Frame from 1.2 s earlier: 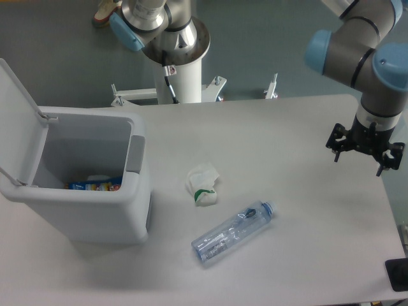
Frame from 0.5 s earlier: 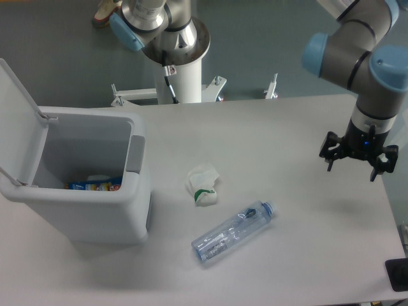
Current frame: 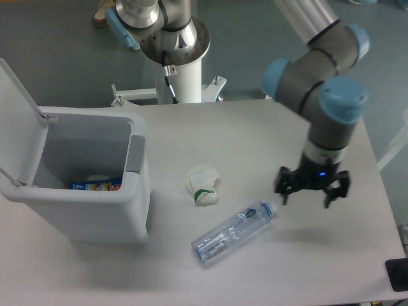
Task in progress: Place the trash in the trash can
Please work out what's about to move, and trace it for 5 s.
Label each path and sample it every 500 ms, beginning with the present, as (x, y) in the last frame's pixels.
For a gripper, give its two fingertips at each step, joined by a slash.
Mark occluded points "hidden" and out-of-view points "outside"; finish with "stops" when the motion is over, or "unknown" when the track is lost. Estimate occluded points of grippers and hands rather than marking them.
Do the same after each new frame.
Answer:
clear plastic bottle: (233, 232) (233, 232) (233, 232) (234, 232) (235, 231) (233, 244) (226, 274) (175, 236) (112, 189) (48, 145) (90, 167)
gripper: (334, 201)/(295, 200) (275, 197)/(240, 193) (259, 248)/(225, 232) (228, 247)/(201, 224) (228, 257)/(205, 239) (222, 261)/(222, 261) (237, 305)/(237, 305) (189, 252)/(189, 252) (82, 175)/(82, 175) (50, 156)/(33, 138) (111, 164)/(67, 125)

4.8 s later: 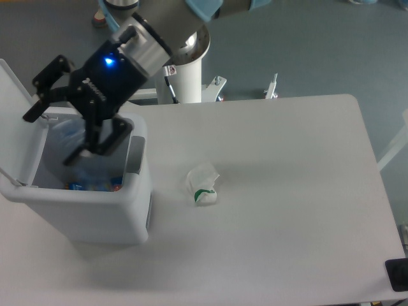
clear plastic bottle: (79, 153) (105, 185) stops
crumpled white wrapper with green stripe: (203, 185) (203, 185) (203, 185) (203, 185) (203, 185) (203, 185) (206, 189) (237, 208) (190, 186) (97, 143) (86, 158)
gripper: (73, 164)/(35, 123) (198, 182)/(150, 160) (266, 191)/(228, 195) (249, 185)/(214, 182) (229, 191)/(200, 186) (216, 193)/(197, 189) (209, 193)/(209, 193) (244, 213)/(244, 213) (200, 193)/(200, 193) (97, 143)/(89, 137) (114, 155)/(72, 125)

